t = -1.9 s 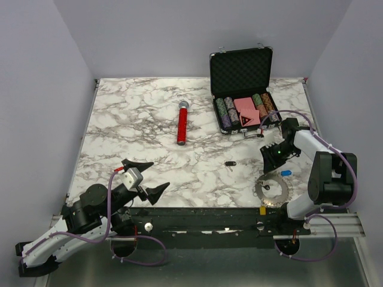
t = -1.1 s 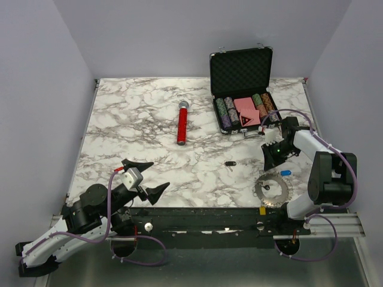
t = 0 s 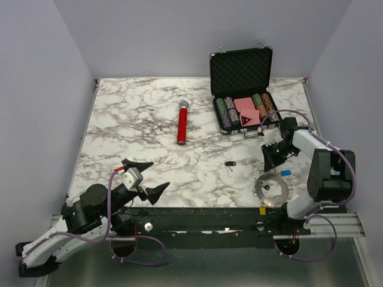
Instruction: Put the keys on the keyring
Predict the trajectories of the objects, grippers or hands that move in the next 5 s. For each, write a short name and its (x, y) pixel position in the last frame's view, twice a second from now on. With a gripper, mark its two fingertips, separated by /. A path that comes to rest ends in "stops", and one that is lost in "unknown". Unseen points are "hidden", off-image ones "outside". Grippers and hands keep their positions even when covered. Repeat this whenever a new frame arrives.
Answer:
metal keyring disc with keys: (272, 190) (272, 186) (266, 173) (258, 169) (254, 173) (249, 176) (249, 178) (247, 178) (249, 179) (247, 178) (245, 177)
robot's left gripper: (153, 163)/(169, 182) (153, 163)/(169, 182) (154, 163)/(169, 181) (176, 165)/(186, 184) (213, 162)/(219, 180) (238, 160)/(243, 177) (247, 164)/(251, 180) (245, 158)/(246, 175) (246, 165)/(246, 179) (248, 172)/(247, 183) (253, 176)/(250, 187)
robot's right gripper: (265, 170)/(266, 170) (265, 165)/(265, 165) (269, 149)/(269, 149) (268, 141)/(268, 141) (256, 160)/(256, 160) (253, 164)/(253, 164) stops

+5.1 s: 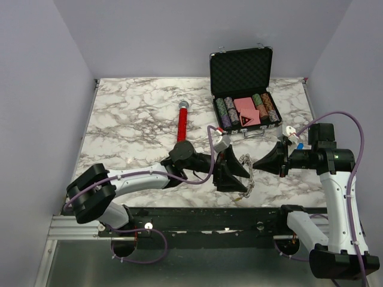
metal keyring disc with keys: (245, 176) (248, 178) (249, 178) (246, 175) (246, 175) (246, 177) (229, 188) (221, 185) stops
robot's left gripper: (250, 175)/(248, 188) (234, 162)/(236, 182) (245, 164)/(246, 172) (250, 163)/(251, 169) (251, 166)/(252, 170) (253, 167)/(253, 167) (234, 179)/(234, 179) (218, 179)/(218, 179) (222, 176)/(222, 176) stops
robot's right gripper: (253, 165)/(253, 165) (253, 164)/(253, 164) (253, 163)/(253, 163) (253, 163)/(253, 163) (253, 163)/(253, 163) (253, 164)/(253, 164) (252, 172)/(253, 153) (238, 186)/(231, 169) (228, 178)/(224, 172) stops

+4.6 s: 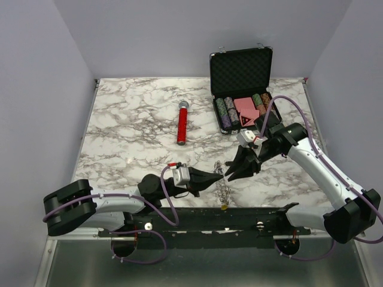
robot's right gripper: (227, 179)/(225, 175) (227, 179)/(224, 173) (227, 178)/(223, 171) (225, 175)/(222, 169) stops

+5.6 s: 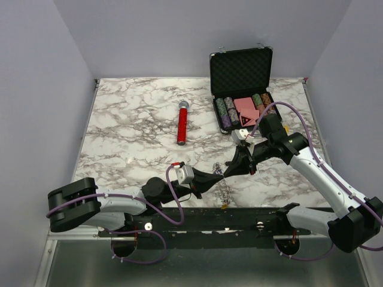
robot's left gripper: (223, 176)/(223, 176) (222, 176)/(222, 176) (222, 177)/(222, 177) (222, 176)/(222, 176) (220, 175)/(220, 175) (217, 174)/(217, 174) stops
robot's right gripper: (224, 175)/(224, 175) (224, 175)/(224, 175) (224, 175)/(224, 175) (223, 175)/(223, 175) (225, 177)/(223, 173) (228, 178)/(224, 168) (229, 182)/(222, 167) stops

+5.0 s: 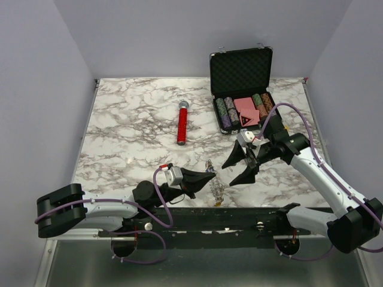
metal keyring disc with keys: (215, 182) (215, 182) (215, 182) (218, 181) (218, 181) (218, 180) (222, 180) (223, 182) stops
robot's left gripper: (215, 173)/(215, 173) (215, 173)/(215, 173) (216, 174)/(216, 174) (218, 173)/(218, 173) (220, 172)/(220, 172) (220, 172)/(220, 172) (201, 161)/(210, 181) (191, 167)/(202, 185) (202, 166)/(212, 183) (213, 167)/(218, 177) (220, 172)/(222, 178)
robot's right gripper: (229, 183)/(222, 167) (229, 184)/(222, 168) (227, 179)/(222, 169) (224, 178)/(220, 171) (222, 175)/(221, 172) (221, 172)/(221, 172) (226, 169)/(226, 169) (228, 174)/(228, 174) (224, 174)/(224, 174) stops

